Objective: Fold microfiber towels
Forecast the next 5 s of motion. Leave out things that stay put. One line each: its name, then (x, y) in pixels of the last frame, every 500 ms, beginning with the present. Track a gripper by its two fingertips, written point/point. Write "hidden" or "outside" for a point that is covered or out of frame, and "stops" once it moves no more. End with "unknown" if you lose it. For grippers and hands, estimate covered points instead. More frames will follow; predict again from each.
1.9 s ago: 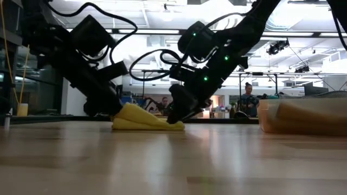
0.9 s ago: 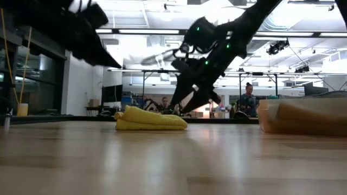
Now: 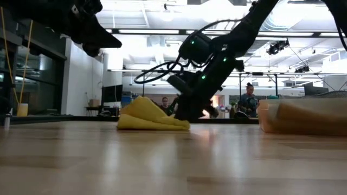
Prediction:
yellow microfiber towel: (150, 117) (195, 115) (227, 106) (259, 97) (291, 90) (306, 81) (256, 55) (247, 90) (278, 94) (294, 92) (294, 93)
robot's right gripper: (175, 129)/(176, 129) (212, 107)/(212, 107) (255, 79)/(255, 79) (298, 81)/(299, 81) (313, 81)/(313, 81) (319, 80)/(319, 80) (263, 26)/(263, 26) (253, 72)/(253, 72) (293, 80)/(293, 80) (312, 88)/(312, 88) (313, 93)/(314, 93)

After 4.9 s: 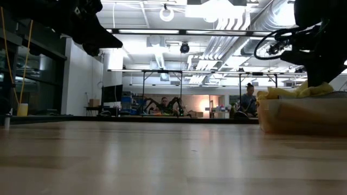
robot's left gripper: (122, 46)/(122, 46) (122, 46)/(122, 46) (122, 46)/(122, 46) (124, 46)/(124, 46) (115, 25)/(115, 25) (85, 11)/(85, 11) (83, 25)/(83, 25) (82, 38)/(82, 38) stops
robot's right gripper: (313, 92)/(313, 92) (310, 95)/(321, 92) (285, 78)/(295, 77) (208, 55)/(211, 57) (215, 55)/(215, 55) (223, 53)/(223, 53) (222, 52)/(222, 52) (232, 52)/(232, 52) (258, 52)/(258, 52) (269, 46)/(269, 46) (276, 43)/(276, 43)

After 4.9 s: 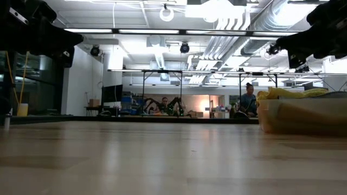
robot's left gripper: (82, 39)/(82, 39) (82, 37)/(82, 37) (82, 37)/(82, 37) (78, 34)/(78, 34) stops

